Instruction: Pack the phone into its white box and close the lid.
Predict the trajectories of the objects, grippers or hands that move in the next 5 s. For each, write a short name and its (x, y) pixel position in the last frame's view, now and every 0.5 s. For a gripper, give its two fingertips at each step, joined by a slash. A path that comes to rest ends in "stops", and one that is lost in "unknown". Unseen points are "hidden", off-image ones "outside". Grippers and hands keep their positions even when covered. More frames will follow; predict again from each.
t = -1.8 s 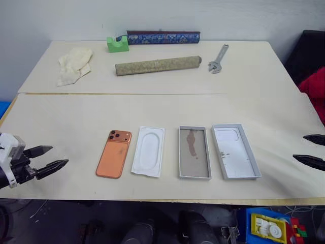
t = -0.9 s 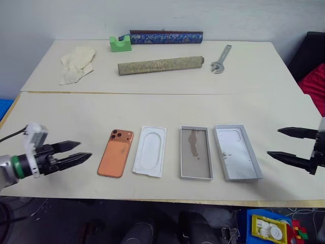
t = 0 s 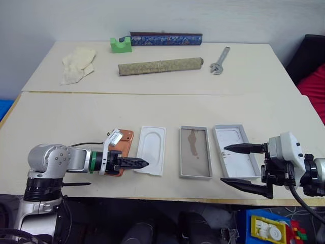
orange phone: (116, 153) (118, 153) (117, 153) (115, 152) (112, 153) (106, 154) (103, 154) (103, 154) (105, 153) (105, 153) (101, 154)
white insert tray: (151, 150) (159, 152) (159, 152) (163, 150) (165, 147) (155, 145) (156, 142) (173, 143) (184, 148) (184, 150) (181, 148)
white box base with grey interior: (196, 152) (197, 153) (196, 153) (198, 153) (198, 153) (197, 152) (188, 151) (183, 150) (184, 150) (184, 150) (181, 148)
white box lid with phone picture: (237, 152) (238, 153) (237, 153) (238, 152) (235, 152) (231, 151) (231, 150) (231, 150) (232, 150) (232, 150) (229, 149)
left gripper: (149, 164)/(144, 165) (148, 157)/(144, 159) (145, 163)/(141, 165) (156, 163)/(151, 164) (159, 161)/(154, 162) (146, 162)/(142, 163) (147, 160)/(144, 161) (164, 160)/(160, 161) (175, 157)/(168, 159) (171, 150)/(162, 155) (141, 148)/(137, 154)
right gripper: (223, 148)/(220, 179) (219, 151)/(216, 183) (202, 154)/(201, 185) (195, 153)/(195, 185) (198, 154)/(196, 185) (194, 166)/(193, 180) (181, 173)/(181, 178) (197, 166)/(195, 182) (209, 159)/(205, 182) (199, 150)/(194, 171) (178, 145)/(175, 158)

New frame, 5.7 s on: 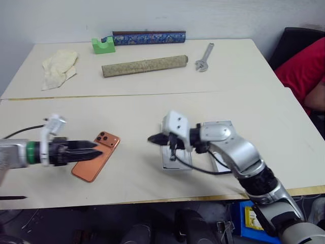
orange phone: (96, 156) (108, 160) (122, 165) (129, 161) (127, 146) (176, 143) (181, 143) (182, 142) (181, 144) (183, 144) (180, 144)
white insert tray: (177, 145) (180, 146) (183, 148) (187, 148) (187, 147) (183, 146) (182, 145) (184, 145) (181, 145) (184, 145) hidden
white box base with grey interior: (177, 146) (180, 147) (183, 148) (187, 149) (187, 148) (183, 147) (182, 145) (184, 146) (181, 145) (183, 145) (180, 145)
white box lid with phone picture: (225, 147) (230, 149) (234, 151) (238, 152) (237, 153) (231, 148) (229, 147) (232, 147) (228, 146) (224, 146) (189, 139)
left gripper: (98, 144)/(103, 152) (104, 152)/(104, 157) (124, 161)/(119, 165) (133, 157)/(127, 160) (130, 145)/(126, 147) (178, 142)/(173, 143) (185, 141)/(179, 143) (185, 135)/(178, 141) (157, 136)/(153, 142) (150, 121)/(149, 146) (136, 125)/(138, 148)
right gripper: (148, 138)/(148, 140) (140, 149)/(141, 151) (137, 153)/(138, 155) (147, 148)/(147, 153) (169, 135)/(168, 144) (208, 143)/(199, 165) (216, 144)/(203, 164) (213, 140)/(201, 161) (215, 143)/(203, 160) (215, 142)/(209, 147) (182, 135)/(180, 139)

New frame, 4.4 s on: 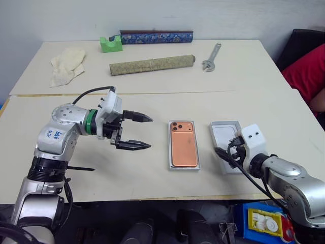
orange phone: (183, 144) (180, 144) (177, 145) (175, 145) (177, 145) (183, 144) (184, 144) hidden hidden hidden hidden
white box base with grey interior: (184, 145) (181, 145) (178, 145) (176, 146) (178, 146) (184, 145) (186, 146) (188, 146) (190, 147) (193, 147) (197, 151)
white box lid with phone picture: (232, 147) (196, 140) (161, 133) (150, 135) (157, 140) (176, 141) (178, 141) (187, 142) (190, 144) (194, 144) (197, 149)
left gripper: (153, 120)/(151, 146) (138, 124)/(140, 148) (124, 128)/(128, 149) (131, 133)/(133, 144) (147, 136)/(147, 138) (164, 133)/(163, 135) (156, 132)/(155, 134) (167, 145)/(166, 147) (178, 134)/(177, 136) (179, 120)/(178, 122) (172, 123)/(171, 128)
right gripper: (221, 144)/(214, 148) (188, 136)/(186, 141) (155, 129)/(157, 133) (146, 129)/(150, 134) (156, 134)/(159, 139) (195, 136)/(200, 143) (184, 150)/(184, 153) (189, 153)/(189, 155) (190, 157)/(190, 159) (193, 167)/(193, 169) (204, 163)/(203, 168)

